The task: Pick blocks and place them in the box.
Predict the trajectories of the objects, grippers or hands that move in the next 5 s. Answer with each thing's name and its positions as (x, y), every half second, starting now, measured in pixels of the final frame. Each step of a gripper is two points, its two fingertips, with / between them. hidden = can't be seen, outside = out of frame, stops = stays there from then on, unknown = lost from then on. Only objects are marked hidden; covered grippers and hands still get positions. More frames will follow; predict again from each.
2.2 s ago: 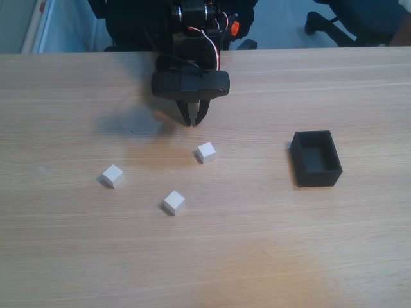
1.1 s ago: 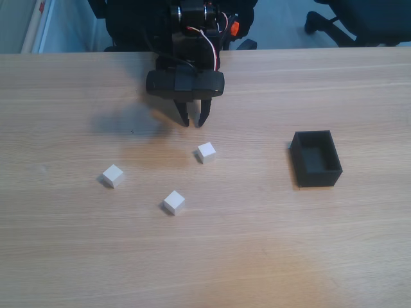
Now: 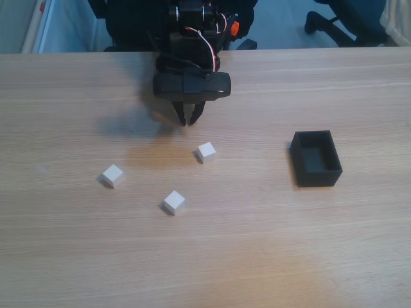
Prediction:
white cube: (206, 153) (206, 153) (206, 153) (206, 153) (208, 153) (209, 154) (220, 153) (268, 148) (316, 144) (316, 161) (320, 164)
gripper: (186, 124)/(186, 124) (187, 127)/(193, 127) (203, 139)/(221, 137) (206, 153)/(226, 150) (198, 159)/(217, 157) (195, 163)/(204, 162) (223, 160)/(230, 159) (282, 151)/(289, 148) (315, 152)/(322, 149) (292, 149)/(306, 143) (210, 159)/(220, 158)

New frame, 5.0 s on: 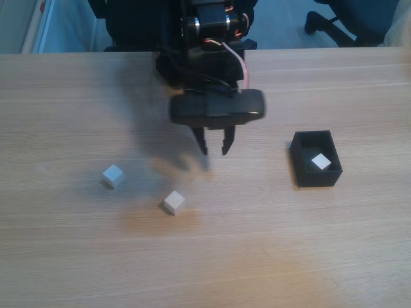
white cube: (174, 203) (174, 203) (174, 203) (171, 201) (174, 196) (222, 169) (297, 128) (321, 136) (324, 157) stops
gripper: (210, 159)/(220, 158) (168, 181)/(194, 185) (166, 197)/(186, 201) (162, 208)/(180, 212) (161, 210)/(169, 212) (221, 182)/(230, 181) (311, 126)/(319, 122) (323, 142)/(332, 137) (303, 147)/(309, 145) (199, 154)/(202, 154) (144, 151)/(157, 155)

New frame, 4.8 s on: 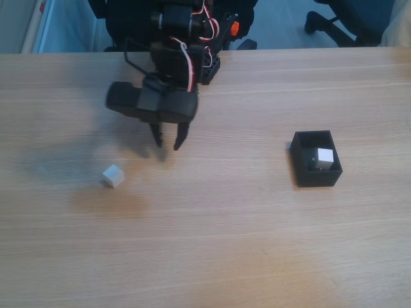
white cube: (113, 176) (113, 176) (113, 176) (113, 176) (111, 176) (161, 158) (256, 118) (299, 110) (314, 120) (314, 135) (308, 151)
gripper: (163, 151)/(171, 152) (129, 155)/(144, 161) (111, 169)/(127, 176) (107, 178)/(124, 185) (106, 180)/(113, 183) (157, 166)/(165, 167) (264, 121)/(271, 118) (303, 116)/(310, 112) (311, 130)/(317, 126) (316, 133)/(328, 126) (263, 124)/(263, 124)

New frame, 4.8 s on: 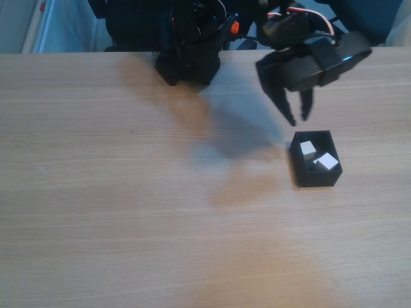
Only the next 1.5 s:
gripper: (299, 126)/(301, 125) (217, 132)/(217, 132) (196, 129)/(196, 129) (193, 126)/(198, 126)

